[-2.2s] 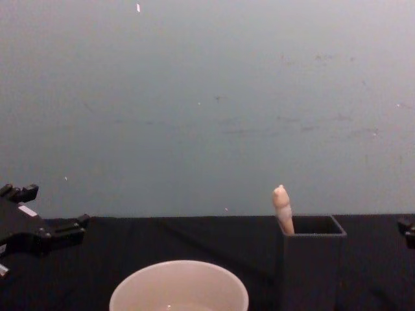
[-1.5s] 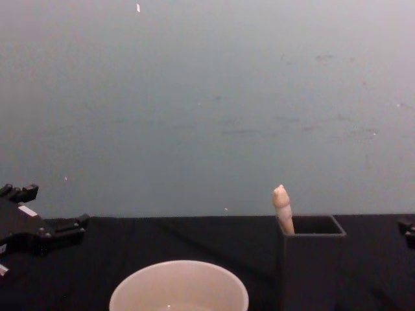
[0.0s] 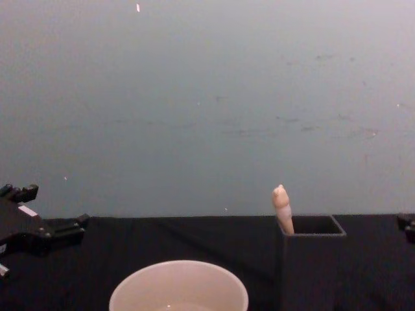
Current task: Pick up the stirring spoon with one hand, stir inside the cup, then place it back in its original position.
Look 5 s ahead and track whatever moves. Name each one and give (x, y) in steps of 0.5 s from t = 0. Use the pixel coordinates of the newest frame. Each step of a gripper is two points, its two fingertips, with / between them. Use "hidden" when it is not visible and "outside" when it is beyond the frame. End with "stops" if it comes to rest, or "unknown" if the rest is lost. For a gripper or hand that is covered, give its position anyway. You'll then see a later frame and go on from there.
metal spoon with beige handle: (294, 248) (294, 248) (294, 248) (294, 248) (294, 248) (294, 248) (294, 246) (295, 239) (295, 233) (287, 214) (265, 178)
robot's right gripper: (404, 220)/outside (364, 189)/(408, 163) (300, 212)/(339, 187) (263, 219)/(304, 197) (255, 220)/(296, 198) (256, 220)/(297, 198) (262, 217)/(290, 201) (273, 211)/(283, 206) (276, 208)/(286, 203) (289, 157)/(299, 154) (303, 72)/(313, 72)

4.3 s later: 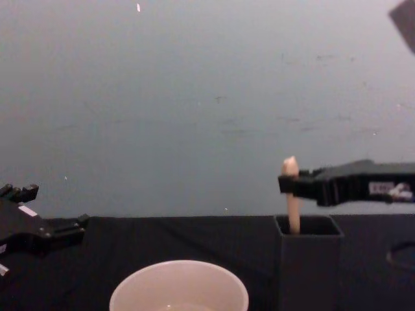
metal spoon with beige handle: (295, 229) (274, 193) (253, 156) (218, 162) (188, 219) (175, 245) (176, 251) (188, 250) (201, 253) (188, 274) (161, 273)
robot's right gripper: (284, 181)/(294, 178) (299, 102)/(309, 101) (284, 52)/(294, 53) (209, 105)/(220, 104) (176, 171)/(187, 167) (162, 198)/(174, 193) (164, 204)/(176, 199) (177, 204)/(189, 199) (197, 207)/(208, 200) (180, 229)/(191, 221) (147, 228)/(160, 221)

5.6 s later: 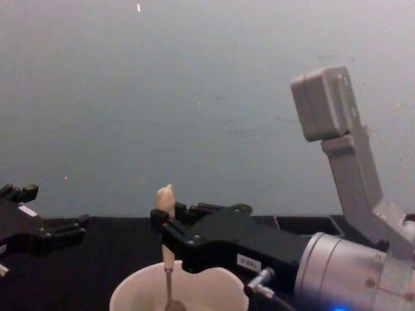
metal spoon with beige handle: (169, 261) (189, 252) (202, 261) (182, 276) (157, 272) (175, 255) (193, 251) (201, 259) (193, 265) (177, 267) (171, 263)
robot's right gripper: (159, 216)/(171, 210) (179, 208)/(191, 202) (193, 216)/(205, 210) (173, 229)/(185, 222) (147, 227)/(160, 220) (164, 208)/(176, 202) (187, 206)/(198, 201) (198, 213)/(209, 208) (193, 227)/(204, 220) (168, 229)/(180, 222) (161, 215)/(173, 209)

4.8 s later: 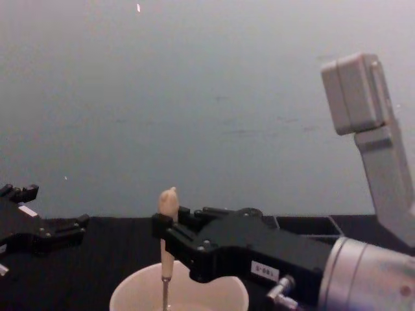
metal spoon with beige handle: (167, 268) (176, 255) (191, 250) (208, 195) (226, 141) (260, 146) (293, 152) (311, 169) (306, 204) (301, 222) (297, 236)
robot's right gripper: (161, 220)/(173, 214) (170, 210)/(182, 204) (185, 206)/(196, 200) (193, 182)/(205, 177) (232, 84)/(244, 82) (302, 44)/(314, 43) (322, 84)/(333, 81) (309, 118)/(321, 115) (301, 156)/(312, 152) (299, 186)/(310, 181) (300, 196)/(311, 191)

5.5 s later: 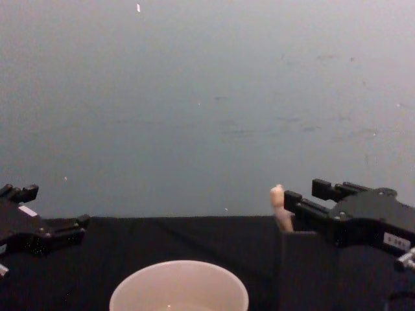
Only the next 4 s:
robot's right gripper: (292, 197)/(315, 187) (281, 202)/(326, 182) (299, 149)/(349, 137) (356, 182)/(406, 168) (356, 233)/(405, 215) (356, 230)/(405, 212) stops

